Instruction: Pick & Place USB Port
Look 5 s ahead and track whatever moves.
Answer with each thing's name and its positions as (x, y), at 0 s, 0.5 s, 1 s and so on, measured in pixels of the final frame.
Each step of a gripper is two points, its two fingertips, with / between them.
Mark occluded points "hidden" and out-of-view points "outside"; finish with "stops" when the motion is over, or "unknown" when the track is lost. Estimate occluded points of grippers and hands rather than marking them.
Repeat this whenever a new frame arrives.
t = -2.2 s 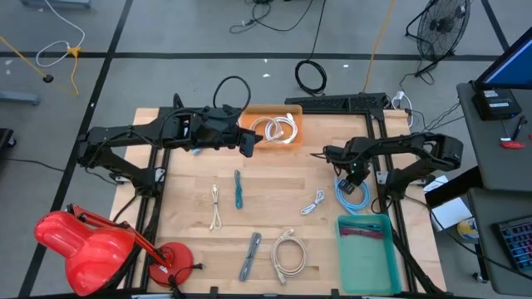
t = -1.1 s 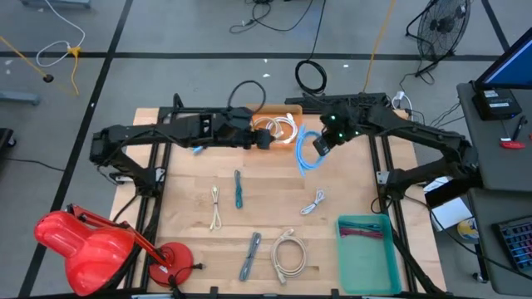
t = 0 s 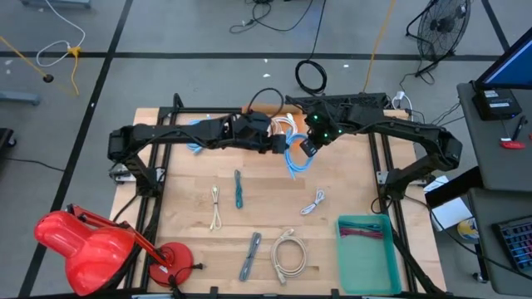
coiled blue cable: (298, 154) (303, 167) (308, 180) (308, 176) stops
robot's left gripper: (282, 145)/(289, 146) (274, 146)/(280, 149) (282, 153)/(287, 154) (293, 157)/(298, 156) (296, 160)/(300, 159) (298, 167)/(302, 166) (299, 170)/(304, 169) (294, 169)/(299, 168) (297, 162)/(304, 160) stops
robot's right gripper: (308, 144)/(308, 144) (309, 156)/(309, 156) (312, 164)/(312, 163) (313, 157)/(313, 157) stops

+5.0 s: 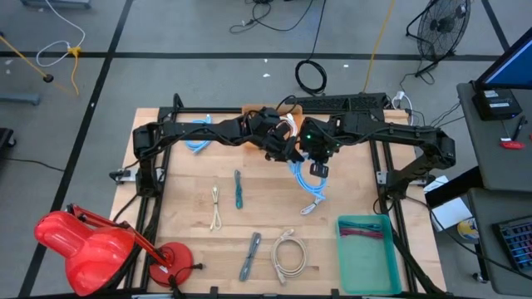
coiled blue cable: (308, 175) (307, 175) (291, 153) (283, 134) (274, 116) (266, 97) (273, 102) (279, 106) (281, 105) (294, 98) (290, 116)
robot's left gripper: (299, 164)/(304, 162) (301, 164)/(302, 164) (283, 141)/(284, 141) (267, 106)/(268, 108) (248, 97)/(249, 98) (255, 103)/(256, 105) (260, 102)/(261, 104) (267, 112)/(269, 114) (266, 110)/(268, 112) (265, 108)/(270, 114) (261, 112)/(266, 118)
robot's right gripper: (312, 157)/(312, 156) (312, 156)/(312, 155) (314, 132)/(318, 129) (292, 104)/(298, 102) (287, 106)/(292, 103) (282, 102)/(289, 98) (281, 97)/(294, 92) (284, 97)/(296, 91) (292, 95)/(292, 95) (312, 88)/(313, 88) (305, 116)/(306, 116)

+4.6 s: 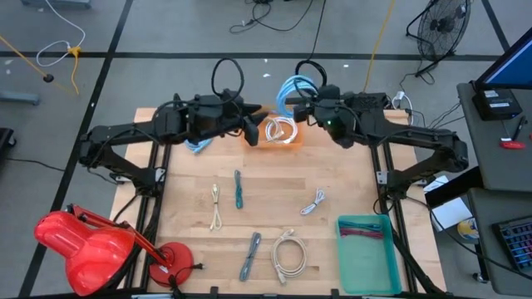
coiled blue cable: (297, 96) (288, 121) (270, 114) (268, 119) (266, 125) (265, 128) (266, 129) (266, 129) (267, 131) (266, 132) (261, 133)
robot's left gripper: (263, 107)/(269, 113) (262, 115)/(266, 120) (260, 133)/(262, 136) (257, 140)/(257, 140) (255, 142)/(256, 143) stops
robot's right gripper: (315, 88)/(315, 88) (302, 118)/(302, 118) (284, 110)/(284, 110) (278, 122)/(278, 122) (275, 118)/(275, 118) (277, 126)/(278, 126) (275, 126)/(276, 126) (275, 127)/(278, 126) (284, 129)/(285, 129) (279, 130)/(280, 130) (275, 132)/(276, 132)

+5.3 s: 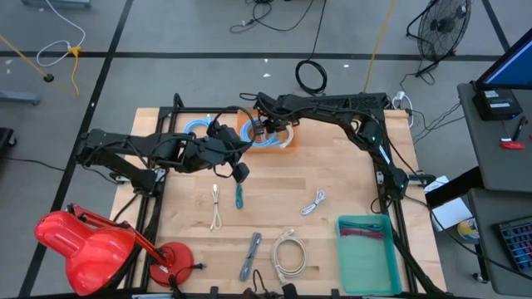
robot's left gripper: (252, 144)/(252, 144) (252, 143)/(253, 144) (253, 142)/(254, 144) (244, 128)/(246, 130) (242, 122)/(244, 124) (244, 161)/(246, 162) (246, 224)/(248, 226) (245, 266)/(248, 269) (245, 258)/(251, 266) (243, 254)/(246, 259) (246, 256)/(246, 256)
robot's right gripper: (271, 130)/(272, 130) (270, 130)/(273, 129) (268, 130)/(276, 128) (269, 111)/(278, 108) (298, 135)/(306, 127) (328, 172)/(334, 164) (316, 195)/(319, 189) (312, 192)/(316, 187) (310, 187)/(315, 183) stops

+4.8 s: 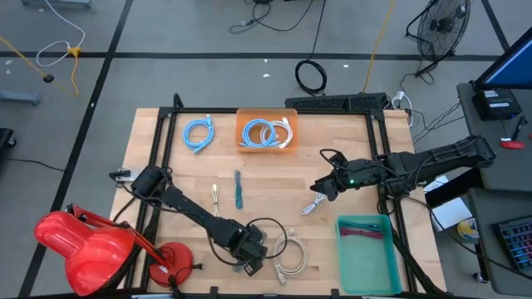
bundled gray cable: (249, 252) (248, 247) (244, 177) (266, 156) (284, 143) (296, 155) (303, 157) (312, 157) (360, 203) (392, 248) (393, 251)
robot's left gripper: (245, 254)/(246, 257) (242, 249)/(242, 250) (240, 183)/(240, 183) (270, 142)/(270, 142) (283, 151)/(283, 151) (296, 165)/(296, 165) (301, 164)/(301, 165) (297, 179)/(298, 182) (284, 179)/(285, 182) (277, 184)/(278, 186) (274, 181)/(275, 184)
robot's right gripper: (310, 187)/(315, 183) (309, 186)/(313, 182) (306, 184)/(309, 180) (302, 165)/(303, 161) (303, 152)/(303, 148) (301, 147)/(301, 143) (299, 149)/(299, 146) (306, 148)/(306, 147) (353, 200)/(353, 200) (386, 252)/(386, 251) (382, 261)/(382, 261)

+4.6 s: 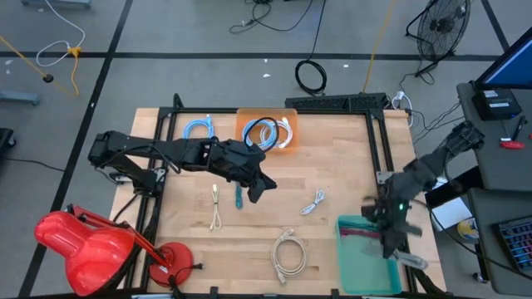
bundled gray cable: (397, 256) (391, 250) (386, 244) (374, 240) (368, 239) (367, 239) stops
robot's left gripper: (276, 184)/(277, 186) (274, 180)/(275, 182) (275, 172)/(276, 174) (275, 169)/(276, 171) (274, 171)/(275, 173) (274, 171)/(275, 173) (274, 171)/(276, 173) (275, 171)/(276, 173) (275, 170)/(276, 171) (276, 167)/(277, 169) (275, 163)/(277, 165)
robot's right gripper: (386, 259)/(386, 258) (381, 259)/(381, 259) (379, 248)/(379, 247) (363, 250)/(363, 250) (356, 247)/(356, 246) (358, 243)/(358, 243) (357, 242)/(357, 241) (356, 243)/(356, 239) (357, 247)/(356, 239) (347, 232)/(347, 225) (330, 203)/(330, 197)

